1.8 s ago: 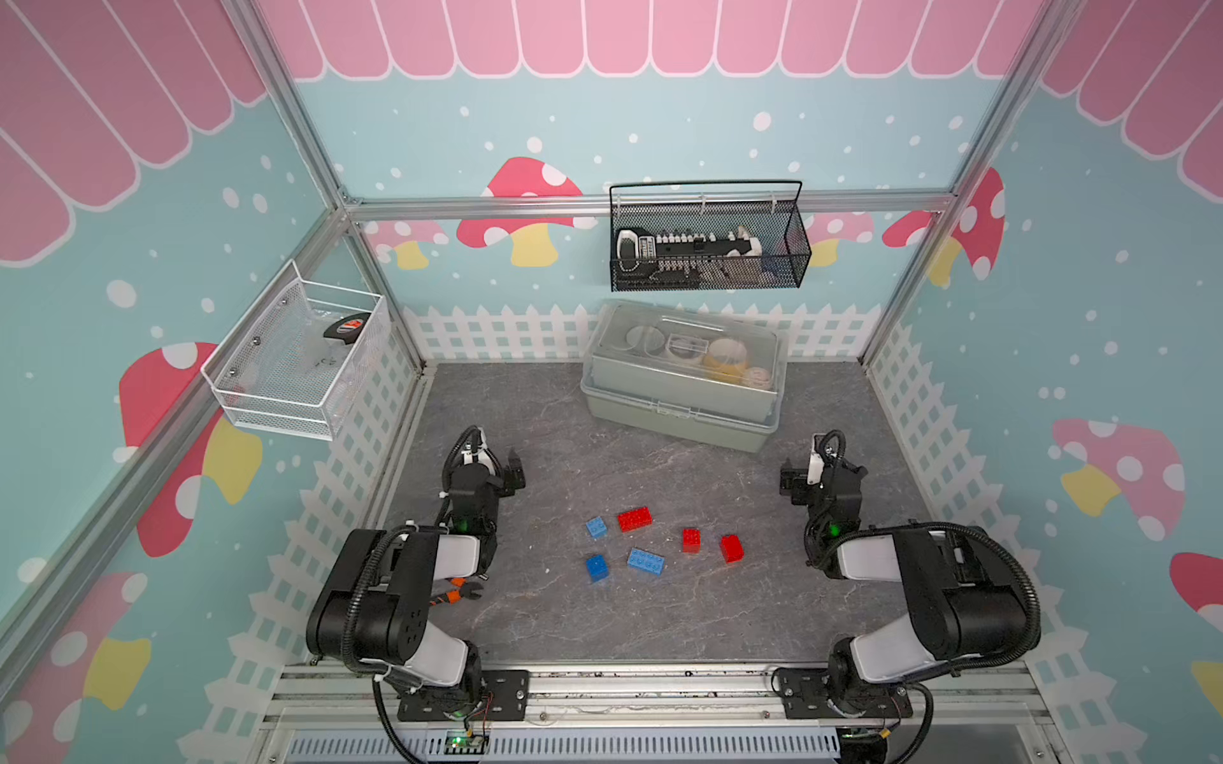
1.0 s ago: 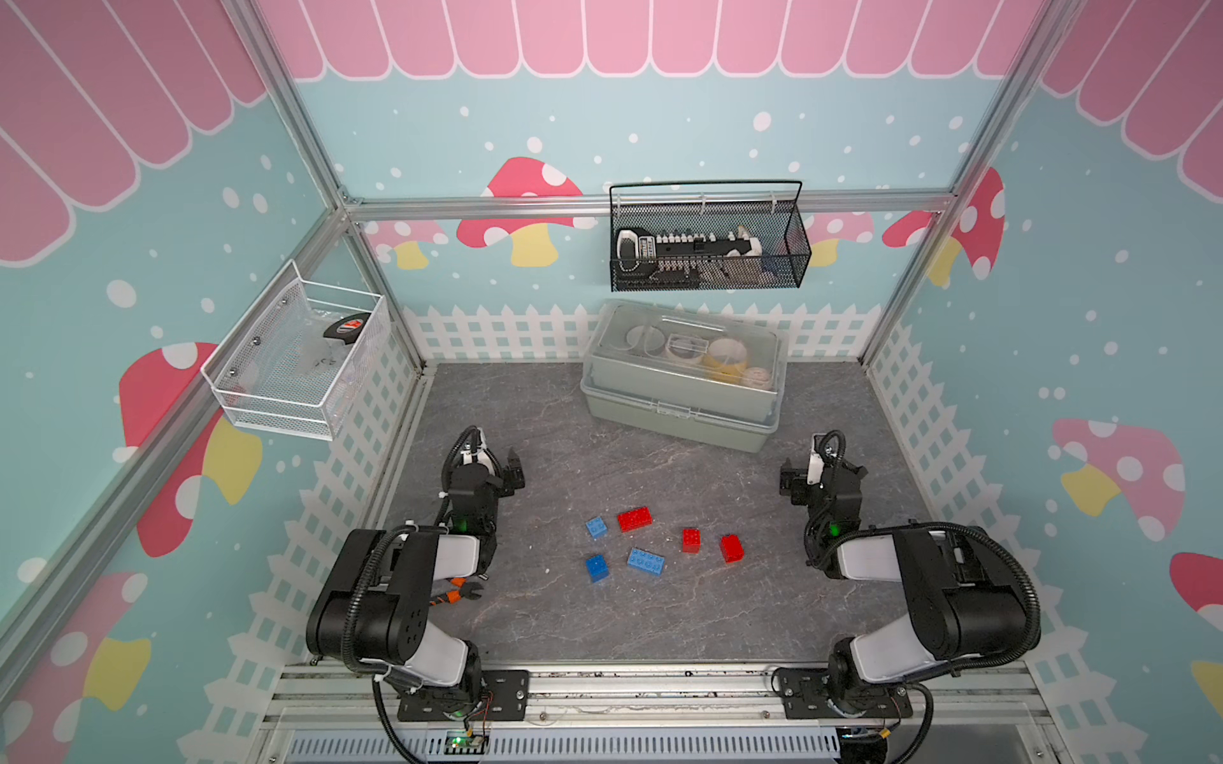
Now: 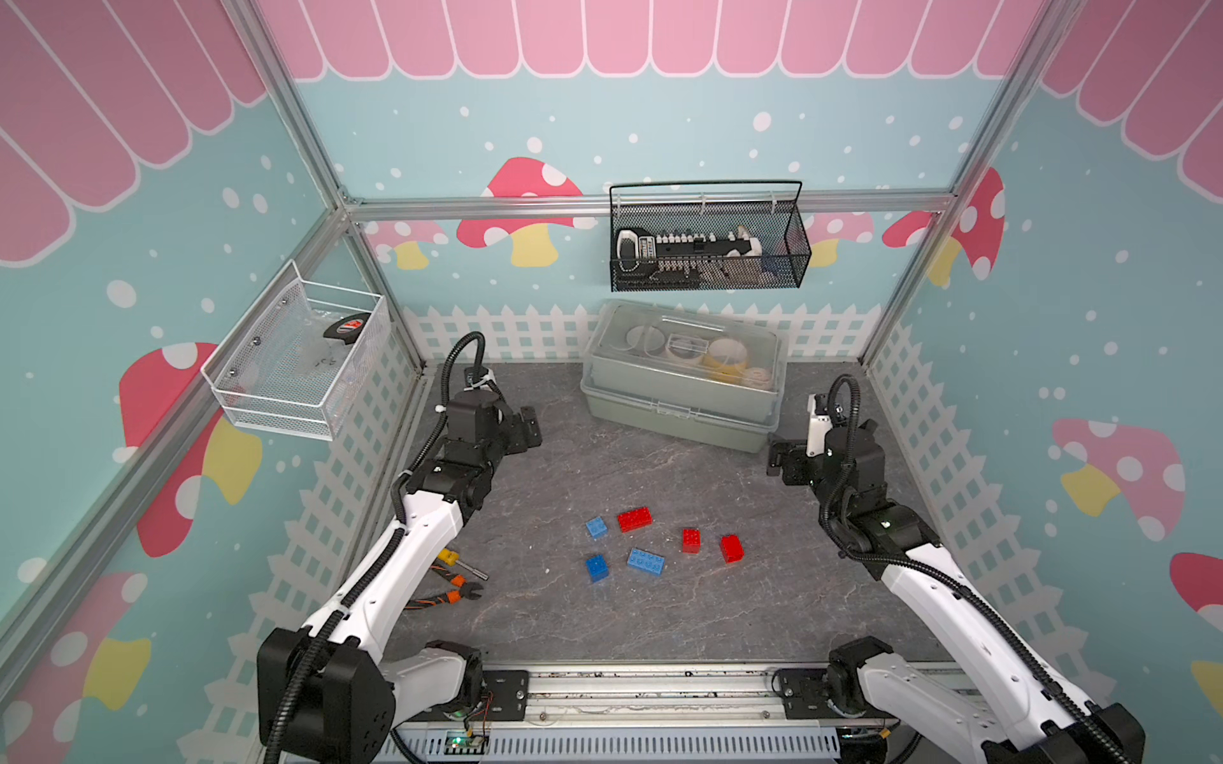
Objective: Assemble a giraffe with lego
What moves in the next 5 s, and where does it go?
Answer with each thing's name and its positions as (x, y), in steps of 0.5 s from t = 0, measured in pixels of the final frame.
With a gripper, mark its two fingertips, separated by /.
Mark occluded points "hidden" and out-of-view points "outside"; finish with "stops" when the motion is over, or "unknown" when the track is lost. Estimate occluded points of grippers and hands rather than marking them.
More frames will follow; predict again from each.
robot's left gripper: (481, 420)/(533, 411) (499, 464)/(549, 457) (517, 474)/(565, 469) (522, 478)/(570, 472) (526, 481)/(573, 475) stops
robot's right gripper: (771, 434)/(823, 434) (727, 497)/(777, 497) (671, 526)/(722, 523) (632, 536)/(677, 537) (628, 545)/(669, 550) (617, 548)/(656, 554) (617, 550)/(653, 552) (623, 545)/(663, 546) (627, 546)/(668, 552) stops

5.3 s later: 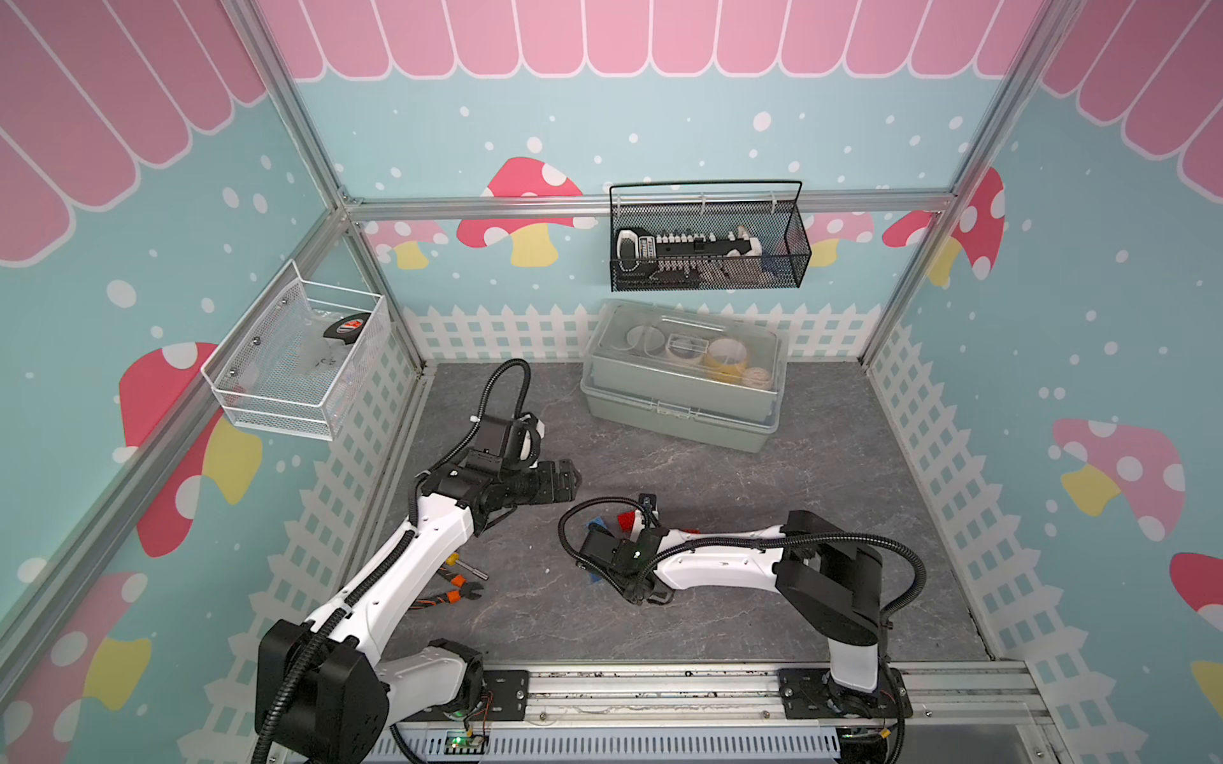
robot's right gripper: (628, 551)/(663, 554) (625, 551)/(660, 555) (627, 554)/(660, 557) (631, 552)/(660, 550) (605, 547)/(632, 534) (586, 560)/(612, 543) stops

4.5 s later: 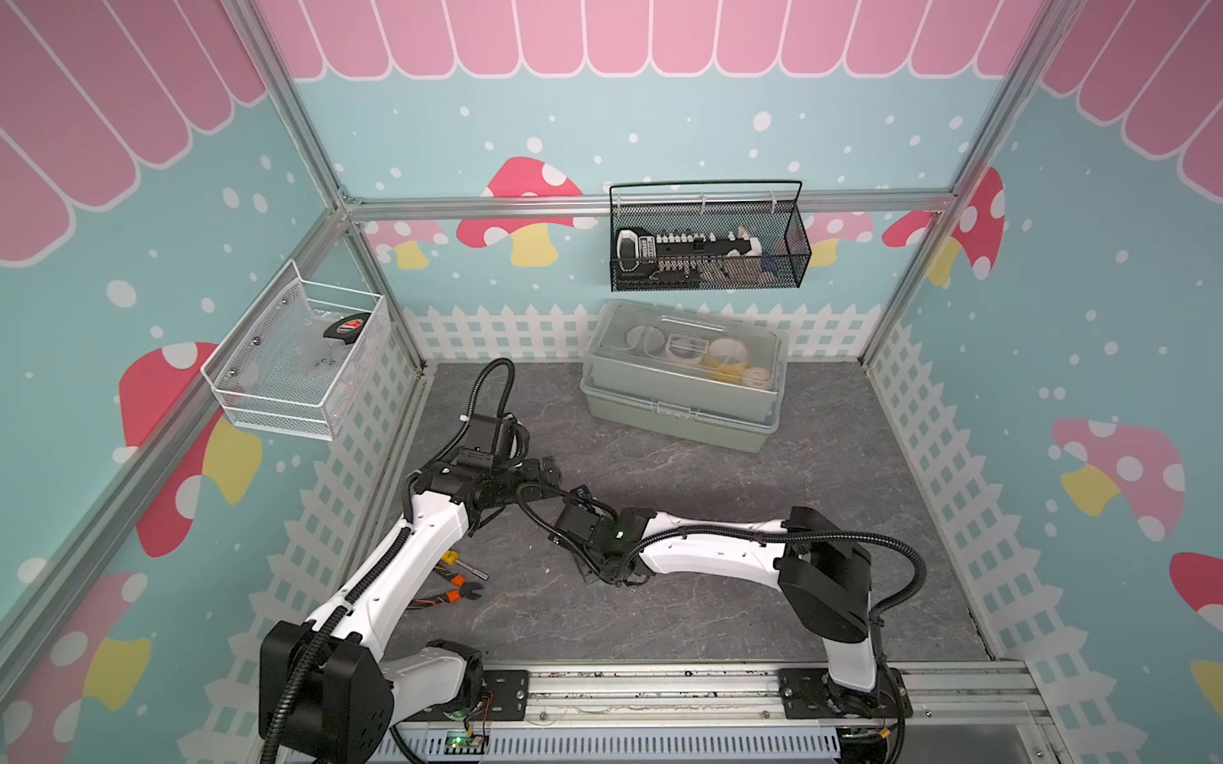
robot's right gripper: (586, 556)/(613, 543) (587, 555)/(614, 544) (587, 557)/(614, 545) (593, 556)/(620, 545) (628, 533)/(657, 525) (661, 525)/(690, 522) stops

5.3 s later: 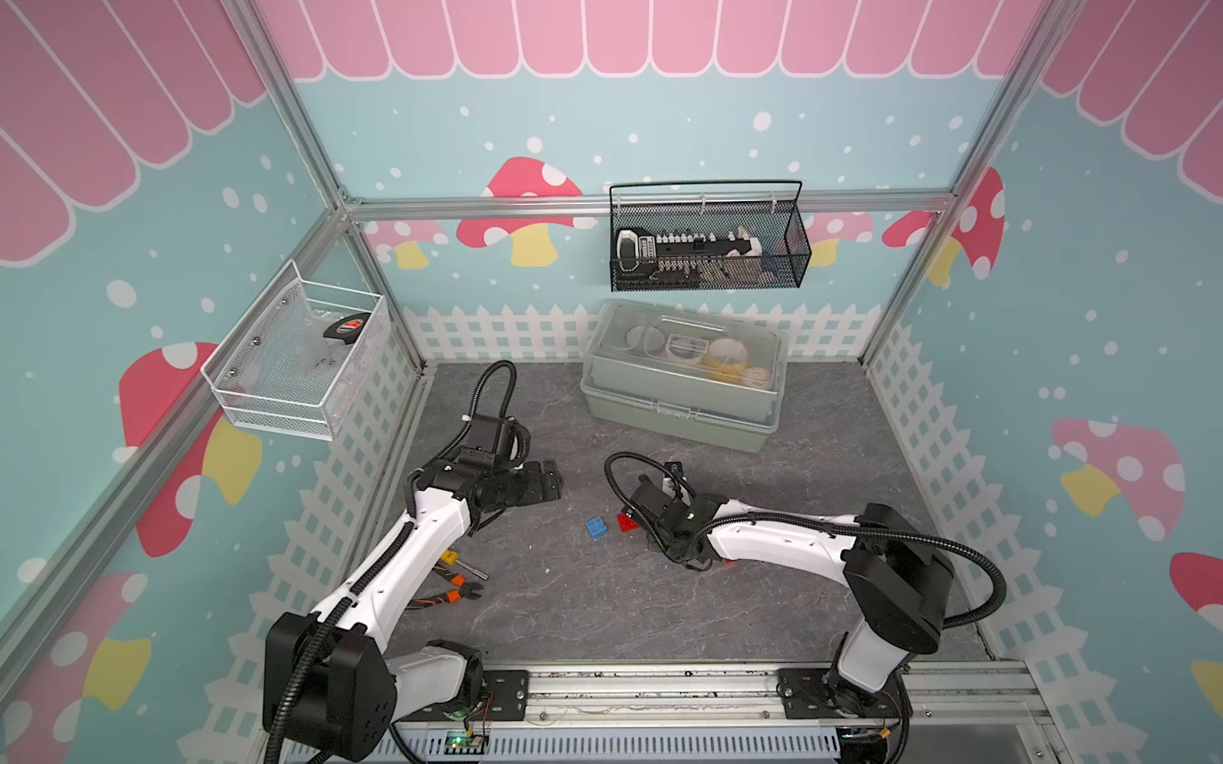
robot's right gripper: (657, 526)/(685, 525) (657, 527)/(686, 526) (658, 525)/(686, 525) (656, 522)/(684, 523) (652, 522)/(680, 521) (653, 522)/(680, 520) (661, 530)/(689, 527) (663, 531)/(691, 527) (661, 535)/(699, 528) (679, 522)/(717, 516) (716, 534)/(747, 527)

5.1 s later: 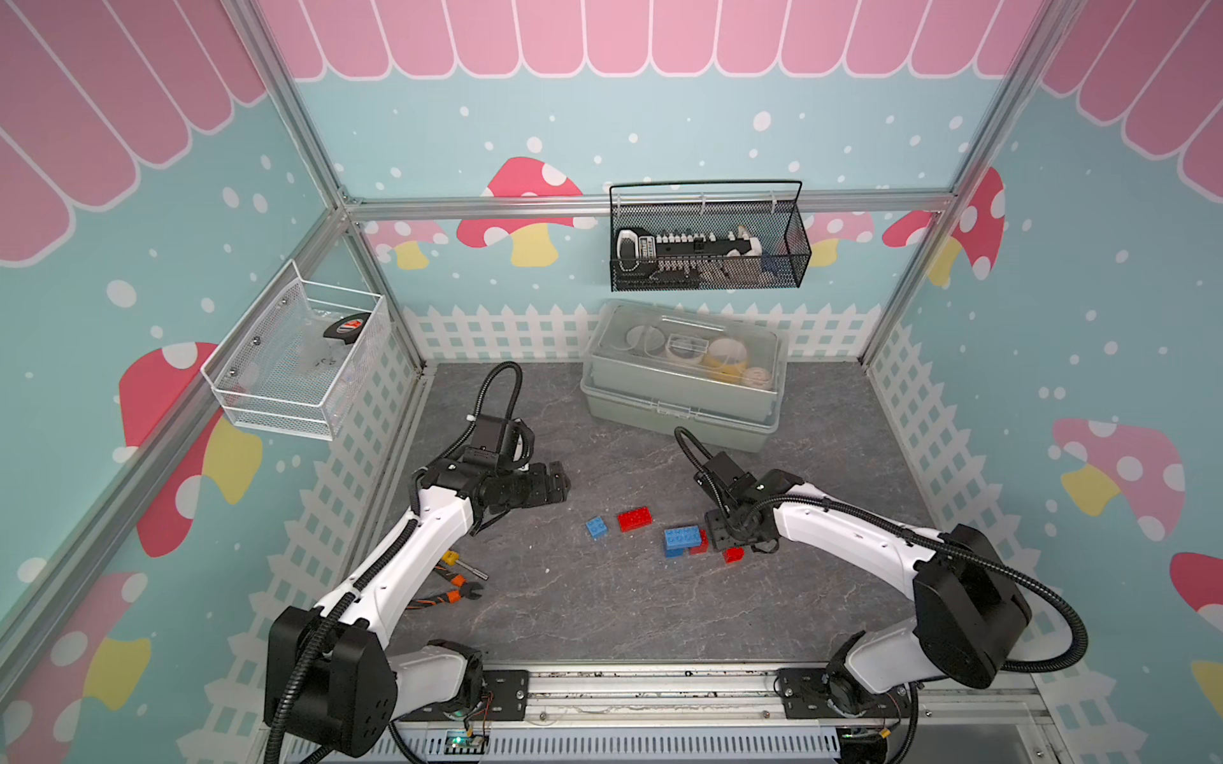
robot's right gripper: (717, 535)/(747, 529) (718, 544)/(742, 538) (722, 542)/(734, 540) (735, 523)/(748, 522) (740, 506)/(753, 506) (727, 509)/(740, 507) (732, 519)/(745, 518) (733, 524)/(745, 524) (729, 525)/(753, 525) (723, 518)/(755, 517) (715, 513)/(747, 511)

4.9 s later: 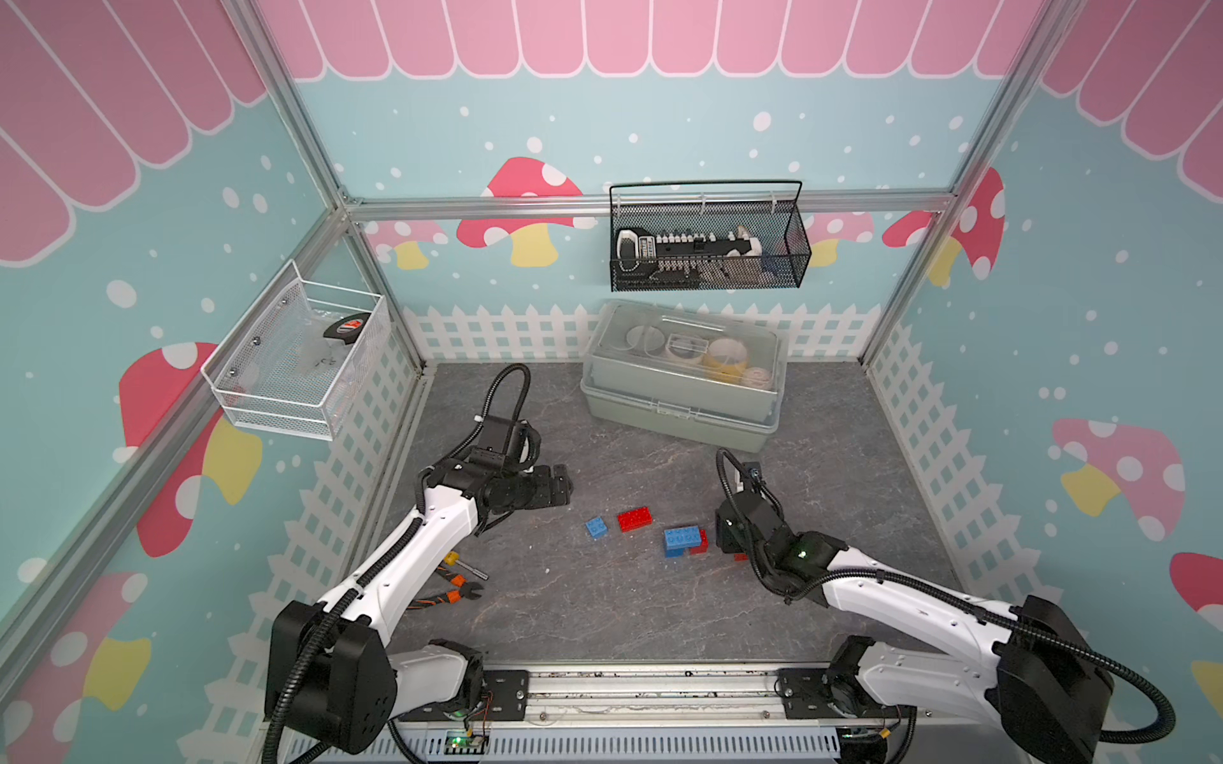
robot's left gripper: (525, 495)/(572, 488) (538, 498)/(583, 492) (565, 508)/(606, 504) (576, 516)/(614, 515) (580, 514)/(617, 513) (572, 508)/(608, 501) stops
robot's right gripper: (719, 512)/(751, 511) (723, 531)/(755, 528) (729, 538)/(755, 536) (732, 543)/(751, 542) (736, 545)/(748, 544) (719, 517)/(732, 516) (680, 515)/(693, 512) (667, 523)/(680, 521) stops

